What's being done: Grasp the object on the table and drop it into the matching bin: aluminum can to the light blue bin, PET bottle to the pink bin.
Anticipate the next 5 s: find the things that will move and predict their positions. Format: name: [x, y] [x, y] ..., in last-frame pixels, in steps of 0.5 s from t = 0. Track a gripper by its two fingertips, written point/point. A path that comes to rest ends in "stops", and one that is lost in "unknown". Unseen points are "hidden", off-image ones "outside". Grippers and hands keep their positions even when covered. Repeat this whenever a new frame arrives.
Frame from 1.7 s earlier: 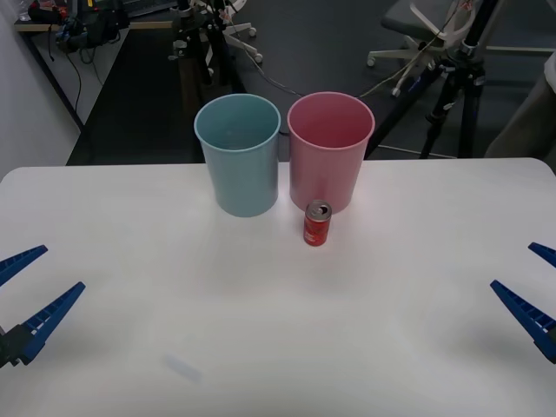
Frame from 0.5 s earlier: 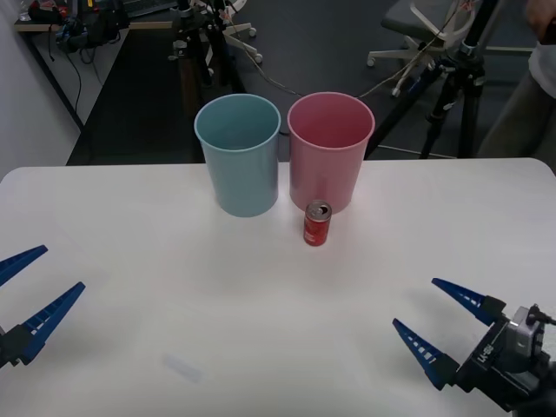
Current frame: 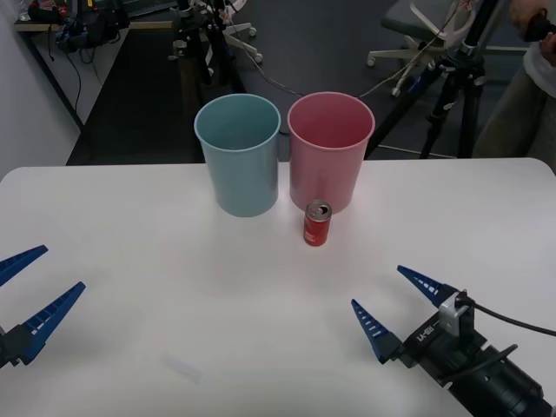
robot's right gripper: [356, 301]/[398, 271] [330, 280]/[376, 258] [304, 268]/[348, 247] [298, 253]/[342, 233] [300, 242]/[344, 223] [300, 235]/[344, 218] [292, 230]/[335, 214] [289, 225]/[331, 209] [294, 221]/[323, 210] [308, 216]/[311, 215] [311, 212]/[313, 211]

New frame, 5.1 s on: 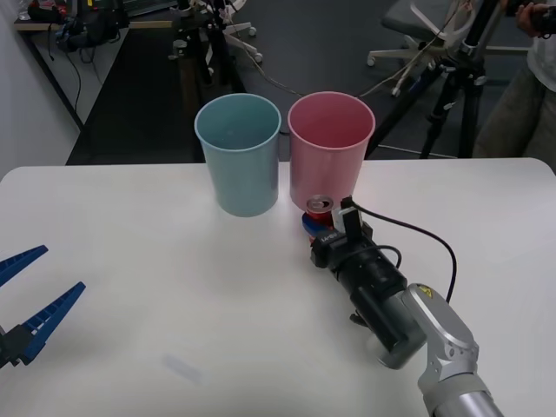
red aluminum soda can: [319, 220] [325, 218] [330, 207] [326, 171] [307, 123] [288, 87] [272, 78] [256, 68] [248, 66] [248, 137] [244, 156]
robot's right gripper: [312, 212]/[315, 211] [317, 209]/[320, 208] [321, 199]/[324, 197] [313, 153]/[316, 151] [298, 99]/[301, 98] [274, 62]/[278, 61] [261, 52]/[264, 51] [245, 55]/[248, 54] [242, 57]/[245, 56] [222, 61]/[257, 56] [211, 63]/[266, 55]

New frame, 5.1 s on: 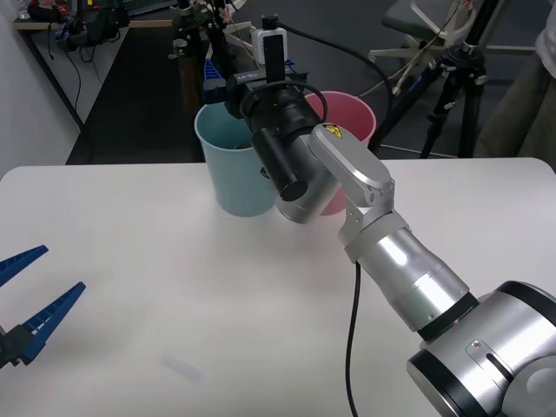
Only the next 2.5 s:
robot's right gripper: [211, 63]/[266, 55] [215, 62]/[271, 50] [241, 92]/[297, 69] [316, 156]/[361, 124] [409, 218]/[447, 184] [478, 251]/[513, 218]

